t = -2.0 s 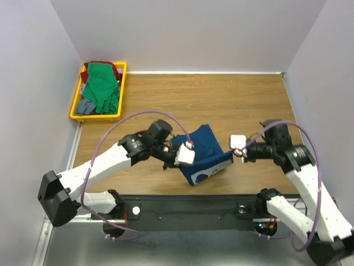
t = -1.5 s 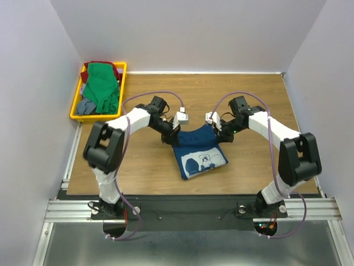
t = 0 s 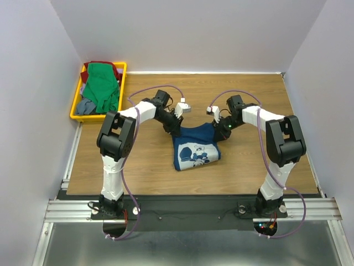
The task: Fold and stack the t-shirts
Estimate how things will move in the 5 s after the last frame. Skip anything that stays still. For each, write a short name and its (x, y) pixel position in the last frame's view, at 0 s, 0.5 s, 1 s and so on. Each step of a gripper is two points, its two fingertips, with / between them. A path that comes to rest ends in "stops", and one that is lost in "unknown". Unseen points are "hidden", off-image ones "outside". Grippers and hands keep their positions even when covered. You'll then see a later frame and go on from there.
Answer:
blue t-shirt with white cartoon print: (196, 146) (193, 161) (192, 162) (192, 162) (192, 162) (192, 162) (192, 160) (191, 157) (190, 154) stops
robot's left gripper: (180, 135)/(180, 136) (175, 150)/(175, 152) (182, 133)/(183, 141) (193, 144)/(193, 152) (193, 148)/(192, 151) (192, 150)/(192, 150) (192, 141)/(192, 141) (188, 136)/(188, 136) (184, 129)/(185, 133) (181, 134)/(184, 137) (180, 135)/(181, 135)
robot's right gripper: (214, 141)/(214, 141) (211, 155)/(212, 153) (202, 123)/(205, 120) (193, 135)/(195, 134) (192, 142)/(193, 141) (192, 144)/(193, 143) (192, 145)/(192, 145) (192, 145)/(193, 145) (207, 123)/(212, 122) (202, 130)/(205, 129) (201, 152)/(204, 152)

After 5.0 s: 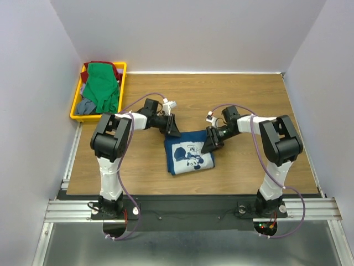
blue t-shirt with white cartoon print: (189, 152) (189, 142) (189, 139) (191, 136) (191, 136) (196, 134) stops
robot's left gripper: (180, 135)/(181, 135) (176, 113)/(178, 115) (192, 149)/(193, 149) (179, 139)/(179, 139) (188, 143)/(189, 143) (182, 150)/(182, 150) (185, 134)/(185, 134) (176, 121)/(176, 121) (177, 121)/(177, 121) (192, 126)/(192, 126) (189, 123)/(189, 123)
robot's right gripper: (201, 152)/(204, 152) (198, 123)/(203, 121) (197, 146)/(198, 146) (197, 149)/(198, 149) (198, 140)/(200, 140) (202, 153)/(203, 154) (200, 130)/(201, 131) (188, 147)/(189, 148) (189, 129)/(190, 129) (197, 130)/(198, 131) (207, 114)/(209, 115)

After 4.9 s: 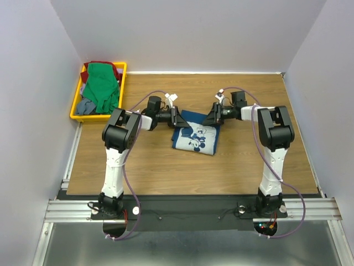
blue t-shirt with white cartoon print: (196, 132) (196, 132) (196, 132) (209, 134) (226, 132) (226, 132) (250, 109) (261, 94) (263, 89) stops
robot's left gripper: (189, 125)/(189, 125) (167, 85)/(176, 90) (117, 88)/(135, 86) (117, 95)/(134, 94) (119, 92)/(137, 92) (116, 89)/(135, 89) (117, 90)/(135, 90) (119, 91)/(136, 91) (121, 94)/(138, 94) stops
robot's right gripper: (201, 123)/(203, 124) (211, 102)/(220, 103) (182, 139)/(195, 133) (200, 147)/(210, 137) (214, 137)/(227, 128) (221, 144)/(235, 141) (243, 122)/(256, 122) (259, 101)/(271, 99) (258, 100)/(272, 97) (254, 104)/(267, 101) (255, 104)/(268, 99)

